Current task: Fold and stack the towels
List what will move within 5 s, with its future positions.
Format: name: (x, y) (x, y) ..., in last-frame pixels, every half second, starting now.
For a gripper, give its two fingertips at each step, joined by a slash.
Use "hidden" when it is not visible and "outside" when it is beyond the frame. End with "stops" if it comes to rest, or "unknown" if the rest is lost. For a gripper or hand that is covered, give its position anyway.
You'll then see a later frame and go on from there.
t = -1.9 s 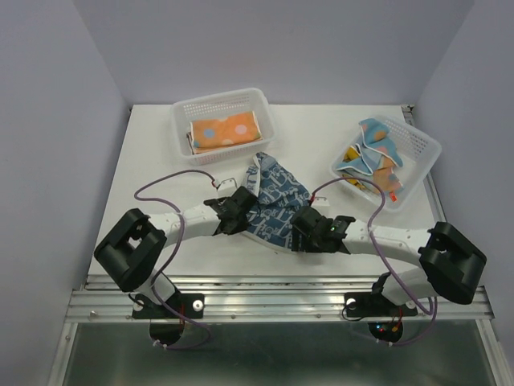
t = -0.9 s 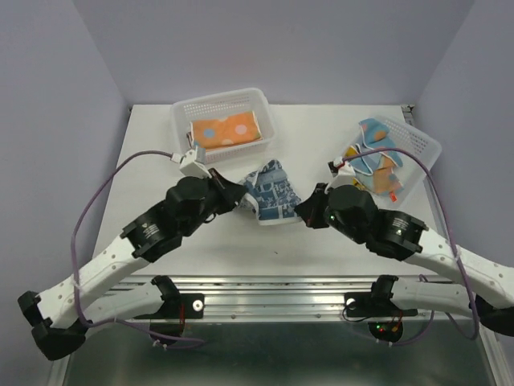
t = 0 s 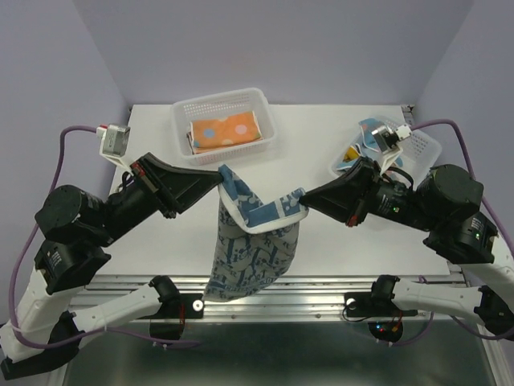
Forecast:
dark blue patterned towel: (254, 236) (257, 209) (262, 196) (266, 212) (266, 224) (263, 217) (264, 215) (264, 217) (263, 226) (263, 228) (263, 230)
robot's left gripper: (226, 172)/(226, 172) (235, 153)/(235, 153) (224, 139)/(224, 139) (210, 164)/(210, 164) (219, 169)/(219, 169) (233, 146)/(233, 146) (234, 147)/(234, 147) (232, 171)/(232, 171) (228, 211)/(228, 211) (226, 227)/(226, 227) (224, 241)/(224, 241)
robot's right gripper: (300, 194)/(300, 194) (298, 161)/(298, 161) (306, 143)/(306, 143) (325, 167)/(325, 167) (327, 171)/(327, 171) (300, 156)/(300, 156) (303, 153)/(303, 153) (300, 185)/(300, 185) (292, 225)/(292, 225) (292, 236)/(292, 236) (293, 255)/(293, 255)

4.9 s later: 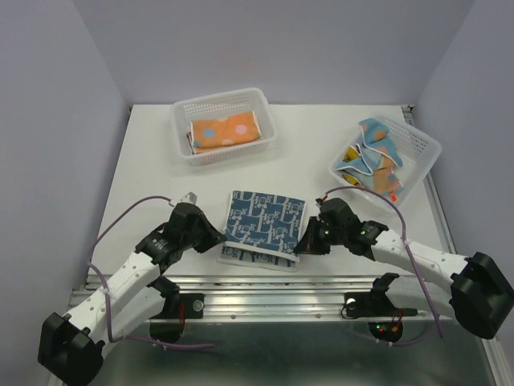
robot's left gripper: (224, 238)/(224, 238) (218, 255)/(230, 248) (215, 227)/(237, 216) (219, 198)/(239, 191) (232, 194)/(237, 192) (237, 192)/(237, 192) (236, 185)/(236, 185) (229, 212)/(229, 212) (228, 224)/(228, 224) (226, 234)/(226, 234) (213, 241)/(232, 230)
robot's right gripper: (293, 252)/(293, 252) (286, 258)/(299, 262) (284, 226)/(307, 229) (297, 207)/(322, 210) (302, 204)/(316, 206) (305, 202)/(305, 202) (300, 190)/(300, 190) (299, 220)/(299, 220) (298, 239)/(298, 239) (299, 257)/(301, 256) (293, 254)/(308, 251)

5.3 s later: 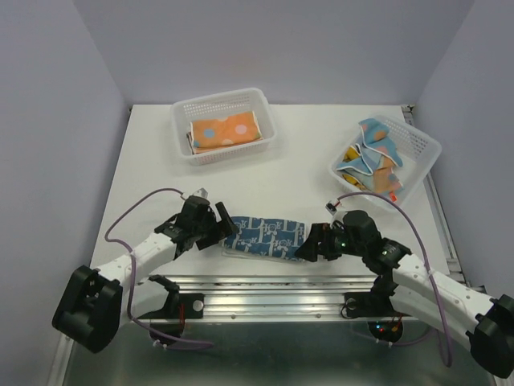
dark blue patterned towel: (265, 238) (269, 238) (278, 236) (284, 201) (285, 164) (268, 121) (250, 125) (236, 128) (230, 130) (223, 132) (222, 133)
robot's left gripper: (217, 239)/(238, 230) (234, 237)/(243, 234) (247, 229)/(247, 229) (258, 182)/(258, 182) (268, 135)/(268, 135) (241, 98)/(241, 98) (221, 113)/(221, 113) (209, 118)/(209, 118) (201, 120)/(201, 120) (188, 136)/(204, 126) (185, 131)/(209, 118)
robot's right gripper: (294, 255)/(310, 252) (294, 255)/(309, 251) (295, 251)/(310, 246) (298, 244)/(314, 237) (307, 228)/(324, 221) (305, 230)/(323, 224) (304, 230)/(323, 225) (304, 230)/(323, 225) (304, 230)/(323, 225) (305, 229)/(324, 225) (318, 191)/(342, 197)

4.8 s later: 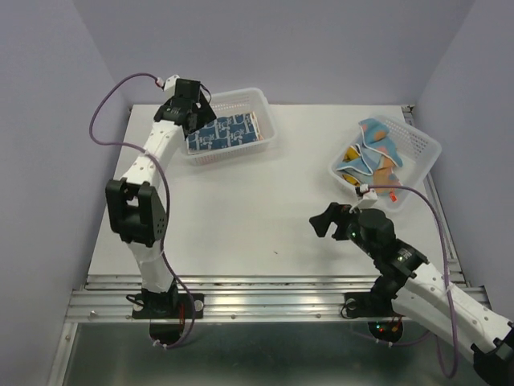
yellow and blue towel: (359, 166) (359, 166) (359, 166) (358, 167) (357, 167) (352, 167) (324, 166) (296, 164) (272, 178) (254, 216) (250, 224)
light blue and orange dotted towel: (376, 157) (376, 157) (376, 157) (375, 157) (373, 159) (374, 161) (373, 166) (372, 171) stops
robot's left gripper: (186, 131)/(208, 119) (183, 172)/(206, 159) (191, 191)/(213, 179) (192, 192)/(213, 180) (193, 194)/(214, 182) (193, 192)/(214, 180) (192, 188)/(214, 176) (192, 190)/(213, 177) (176, 200)/(195, 182) (173, 201)/(192, 184) (204, 208)/(225, 196)
robot's right gripper: (310, 218)/(332, 217) (343, 157)/(369, 168) (350, 150)/(375, 156) (352, 143)/(377, 148) (350, 152)/(359, 154) (364, 143)/(364, 143) (370, 103)/(370, 103) (334, 81)/(334, 81) (236, 123)/(236, 123) (298, 211)/(302, 210) (291, 227)/(313, 224)

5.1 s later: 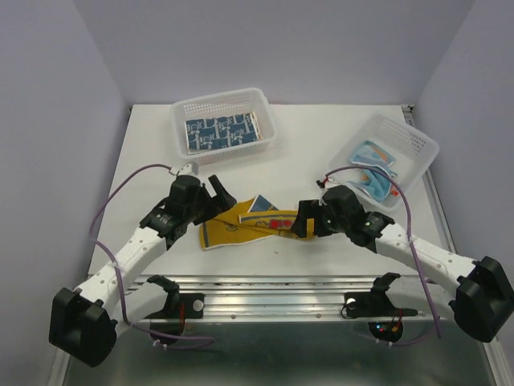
yellow and blue towel: (250, 224) (250, 224) (250, 223) (249, 228) (247, 235) (246, 239) (250, 232) (257, 217) stops
robot's left gripper: (213, 211)/(234, 200) (210, 221)/(233, 211) (194, 231)/(216, 216) (196, 232)/(217, 217) (199, 232)/(220, 218) (206, 232)/(227, 219) (213, 217)/(232, 203) (208, 218)/(228, 204) (223, 227)/(245, 217) (233, 228)/(249, 221) (240, 225)/(244, 223)
robot's right gripper: (291, 229)/(313, 226) (286, 236)/(308, 231) (293, 218)/(295, 218) (265, 243)/(267, 241) (262, 278)/(280, 257) (260, 259)/(282, 245) (267, 240)/(290, 231) (276, 222)/(298, 210) (293, 210)/(318, 206) (300, 209)/(326, 207) (300, 210)/(326, 209)

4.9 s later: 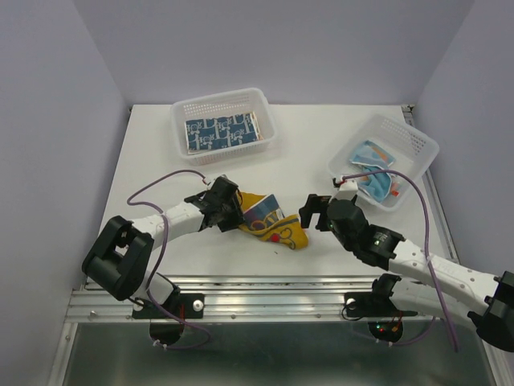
yellow and blue towel: (260, 217) (260, 217) (260, 217) (260, 217) (260, 217) (260, 217) (260, 217) (260, 217) (258, 205) (254, 165) (259, 181)
robot's left gripper: (238, 226)/(246, 222) (242, 224)/(242, 224) (241, 227)/(241, 227) (242, 226)/(242, 226) (241, 229)/(241, 229) (241, 229)/(241, 229) (241, 230)/(241, 230) (241, 230)/(241, 230) (246, 176)/(246, 176) (226, 101)/(226, 101) (231, 132)/(231, 132)
robot's right gripper: (300, 209)/(326, 208) (302, 214)/(328, 216) (285, 213)/(311, 217) (289, 221)/(314, 225) (287, 216)/(309, 221) (291, 217)/(306, 221) (285, 217)/(299, 220) (294, 216)/(294, 216) (302, 188)/(302, 188) (300, 101)/(300, 101) (301, 115)/(301, 115)

